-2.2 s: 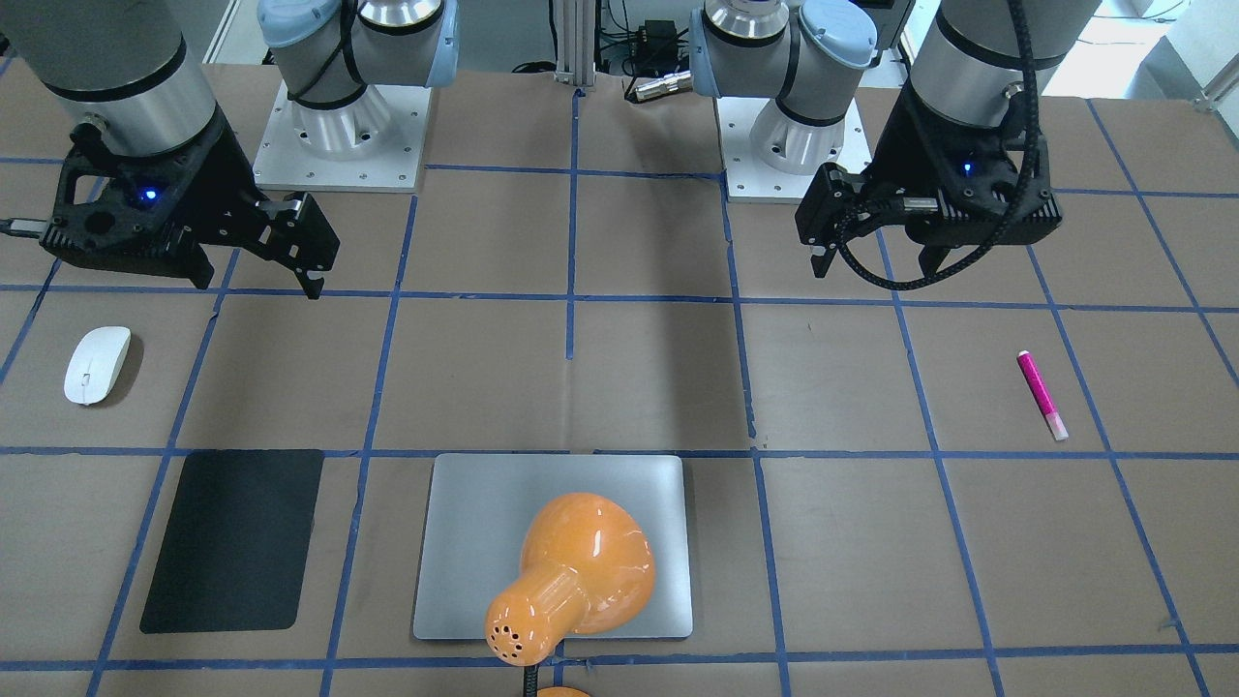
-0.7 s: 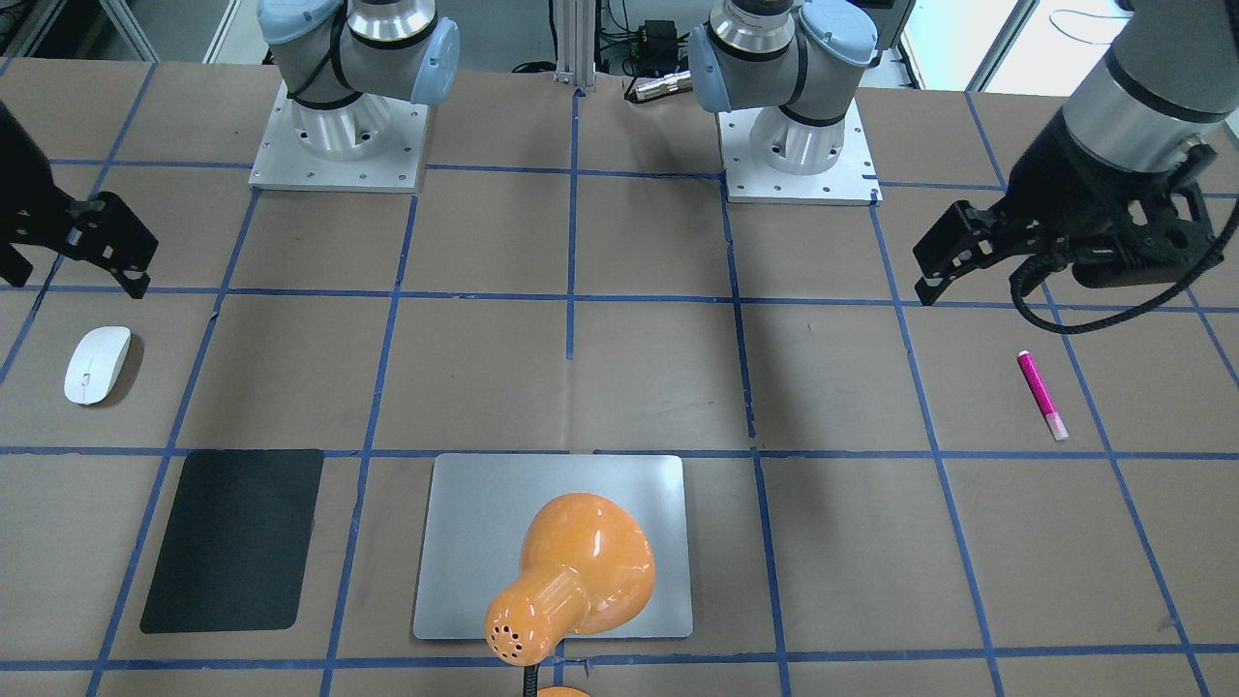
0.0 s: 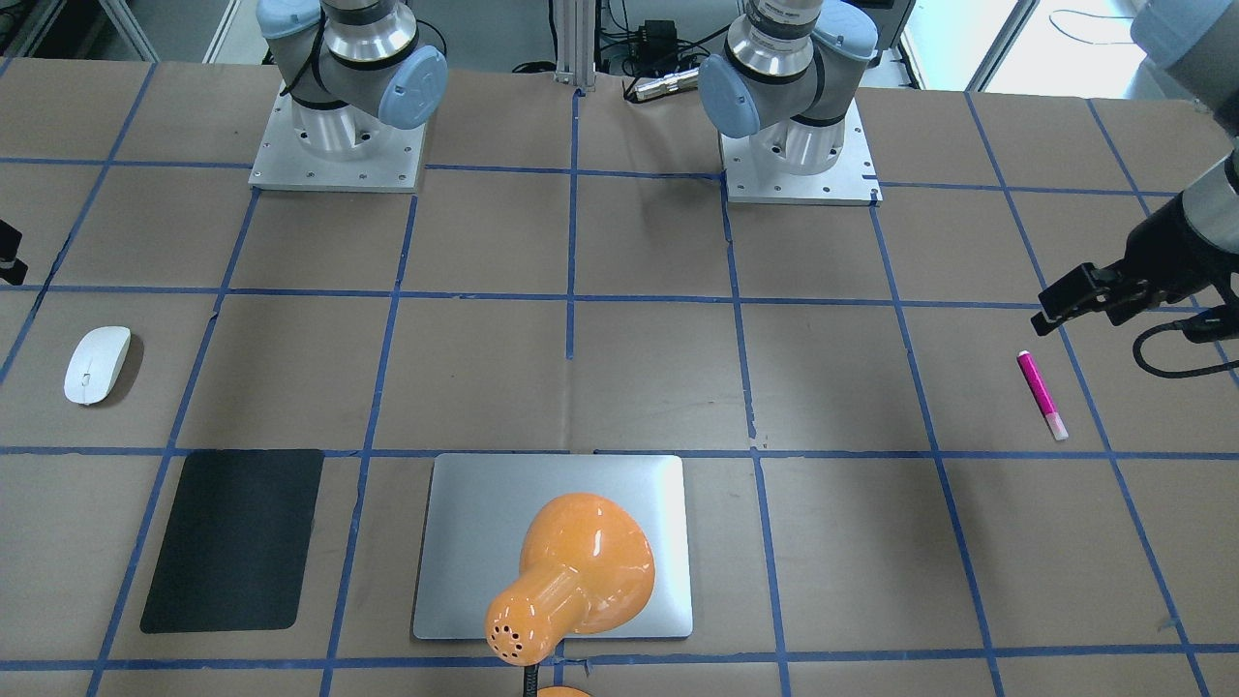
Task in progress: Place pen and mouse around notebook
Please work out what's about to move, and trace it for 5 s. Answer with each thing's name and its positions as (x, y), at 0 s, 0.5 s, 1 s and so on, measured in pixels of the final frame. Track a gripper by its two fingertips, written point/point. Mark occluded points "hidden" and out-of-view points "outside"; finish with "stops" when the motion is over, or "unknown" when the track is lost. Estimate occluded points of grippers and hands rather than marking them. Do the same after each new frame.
white computer mouse: (97, 364) (97, 364) (97, 364) (95, 365) (88, 368) (80, 371) (93, 395) (148, 464) (199, 523) (220, 525) (236, 527)
pink pen: (1042, 395) (1042, 395) (1042, 395) (1042, 395) (1044, 395) (1046, 395) (1033, 389) (987, 368) (930, 349) (805, 335) (700, 330)
robot's left gripper: (1105, 319)/(1036, 329) (1110, 345)/(1050, 357) (1097, 371)/(1040, 383) (1082, 386)/(1030, 399) (1070, 392)/(1030, 402) (1049, 398)/(1040, 400) (1054, 397)/(1045, 399) (1028, 377)/(1018, 381) (940, 351)/(932, 356) (820, 334)/(812, 342) (691, 328)/(685, 337)
robot's right gripper: (20, 280)/outside (62, 319)/outside (94, 354)/(21, 356) (117, 362)/(52, 364) (136, 366)/(74, 367) (124, 371)/(81, 371) (106, 399)/(57, 399) (165, 482)/(114, 482) (235, 527)/(186, 523) (262, 527)/(213, 524) (271, 527)/(196, 521)

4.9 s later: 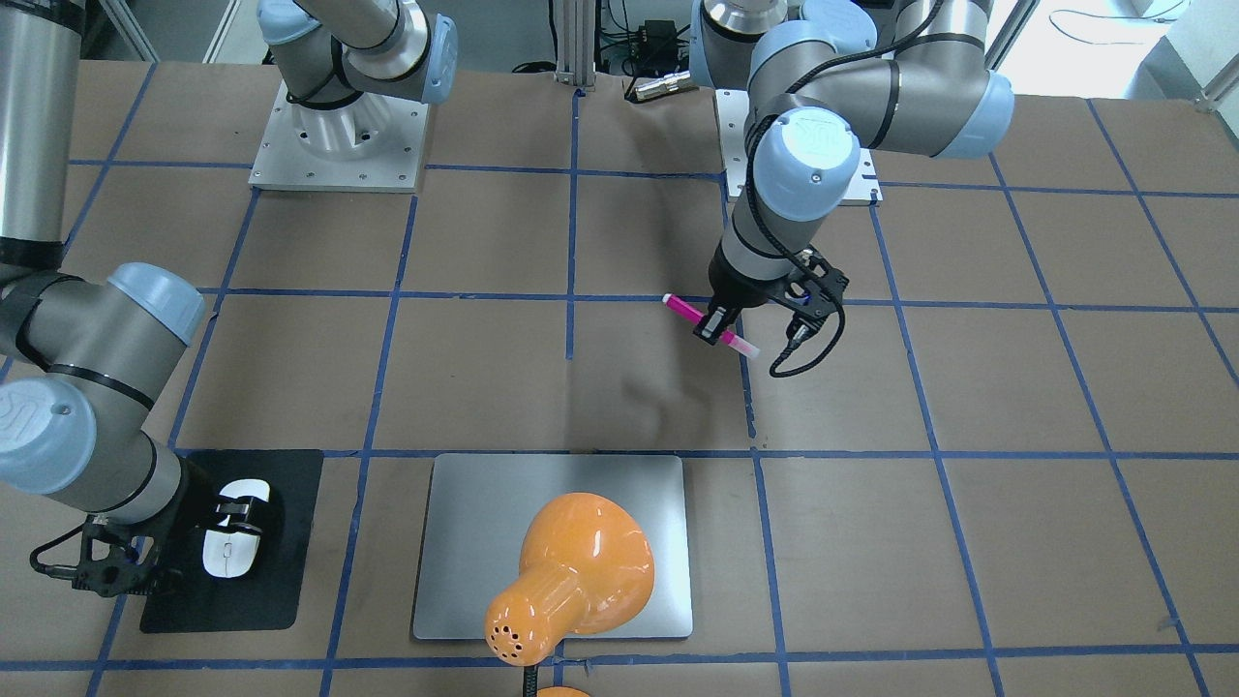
pink pen: (710, 325) (667, 344) (623, 363) (581, 381) stops
robot's left gripper: (720, 326)/(714, 335) (633, 335)/(629, 345) (599, 360)/(596, 370) (590, 361)/(585, 380) (608, 356)/(590, 407) (725, 342)/(690, 400) (865, 291)/(810, 338) (901, 263)/(825, 290) (906, 265)/(820, 276) (905, 276)/(814, 279) (899, 257)/(807, 251)
robot's right gripper: (270, 530)/(202, 525) (260, 485)/(180, 480) (292, 364)/(204, 353) (361, 280)/(267, 264) (367, 251)/(272, 237) stops

